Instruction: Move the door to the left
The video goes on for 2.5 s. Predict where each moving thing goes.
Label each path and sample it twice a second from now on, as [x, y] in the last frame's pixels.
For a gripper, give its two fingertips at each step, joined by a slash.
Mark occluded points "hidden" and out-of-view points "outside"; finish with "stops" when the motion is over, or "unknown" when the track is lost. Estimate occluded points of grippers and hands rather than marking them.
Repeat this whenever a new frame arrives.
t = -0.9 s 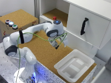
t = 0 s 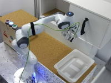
robot gripper: [77, 38]/[70, 35] [80, 36]/[74, 33] [83, 34]/[77, 32] [85, 34]/[79, 32] [87, 33]/[81, 31] [87, 33]/[81, 31]

